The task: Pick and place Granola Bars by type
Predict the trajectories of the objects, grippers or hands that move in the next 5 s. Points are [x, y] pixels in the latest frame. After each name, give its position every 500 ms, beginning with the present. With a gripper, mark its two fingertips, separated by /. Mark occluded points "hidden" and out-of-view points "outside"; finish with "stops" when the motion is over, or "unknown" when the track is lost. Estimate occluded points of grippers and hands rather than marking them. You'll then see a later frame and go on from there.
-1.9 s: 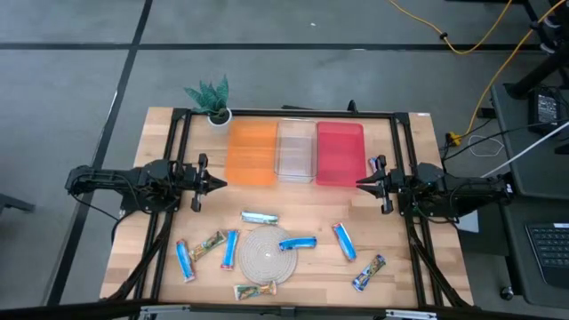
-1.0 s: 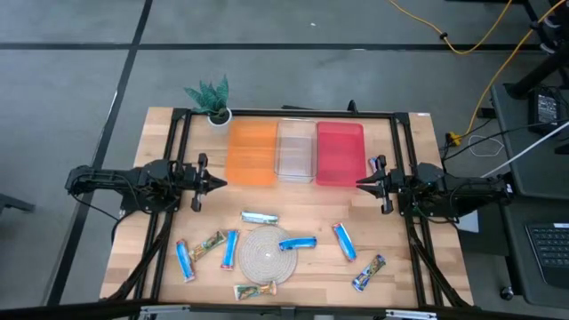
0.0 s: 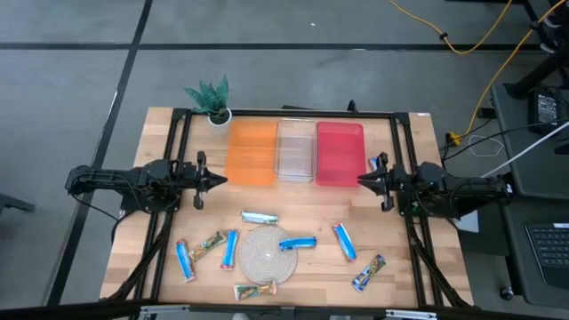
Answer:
robot's right gripper: [358, 182]/[358, 178] [361, 168]/[362, 164] [368, 161]/[375, 152] [391, 160]/[401, 151] [395, 160]/[406, 152] [383, 162]/[393, 153] [379, 163]/[391, 155] [371, 165]/[383, 158] [371, 167]/[383, 160] [372, 170]/[382, 164] [375, 168]/[378, 166]

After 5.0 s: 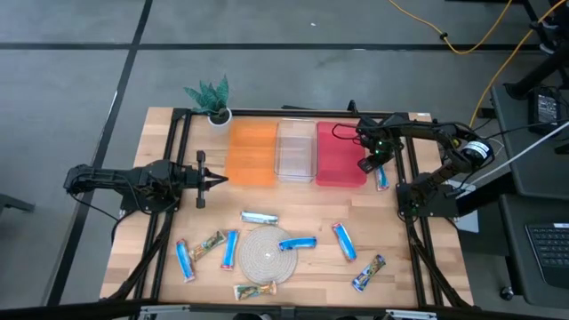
light blue granola bar: [380, 174] [383, 161] [385, 148] [368, 134] [357, 132] [350, 139] [342, 147] [343, 151] stops
robot's right gripper: [375, 168]/[378, 166] [377, 164]/[380, 163] [381, 141]/[384, 139] [369, 122]/[372, 120] [350, 122]/[352, 120] [339, 130]/[342, 128] [338, 141]/[340, 139] [340, 144]/[342, 142] [338, 145]/[342, 141] [334, 149]/[340, 143] [342, 166]/[347, 159]

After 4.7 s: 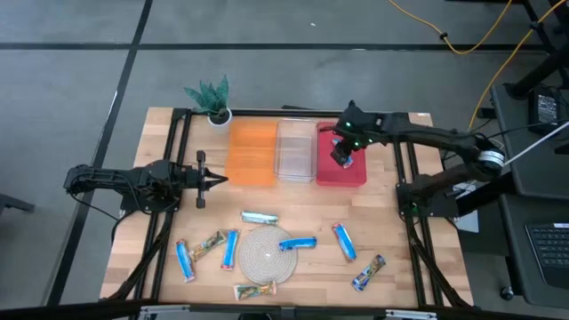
light blue granola bar: [344, 242] [344, 242] [344, 242] [344, 242] [344, 242] [344, 242] [344, 242] [344, 242] [345, 242] [346, 235] [355, 220]
robot's right gripper: [333, 151]/[339, 145] [344, 179]/[349, 172] [346, 213]/[349, 205] [338, 247]/[342, 239] [340, 250]/[347, 244] [344, 242]/[352, 237] [340, 246]/[355, 237] [341, 246]/[354, 238] [344, 243]/[350, 239] [346, 240]/[349, 238] [351, 223]/[354, 221]

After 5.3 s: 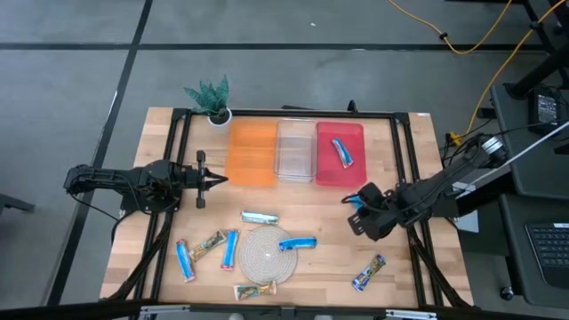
light blue granola bar: [361, 210] [357, 189] [361, 160] [357, 145] [350, 132] [345, 130] [340, 136] [336, 145] [334, 158] [336, 163] [337, 164]
robot's right gripper: [357, 214]/[360, 213] [354, 197]/[357, 195] [356, 170]/[359, 168] [359, 144]/[362, 142] [345, 131]/[348, 130] [341, 130]/[344, 128] [336, 138]/[339, 136] [335, 149]/[338, 147] [330, 163]/[332, 161] [336, 165]/[339, 162] [335, 162]/[343, 156]

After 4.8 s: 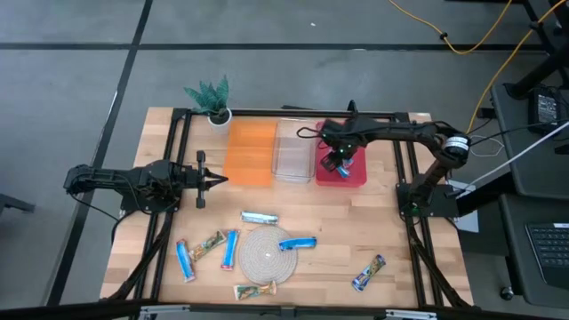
robot's right gripper: [333, 163]/[340, 158] [338, 166]/[346, 159] [343, 185]/[351, 178] [349, 214]/[358, 207] [357, 233]/[367, 227] [360, 264]/[370, 258] [367, 268]/[378, 264] [367, 272]/[380, 267] [368, 276]/[385, 270] [371, 270]/[389, 266] [367, 272]/[380, 268]

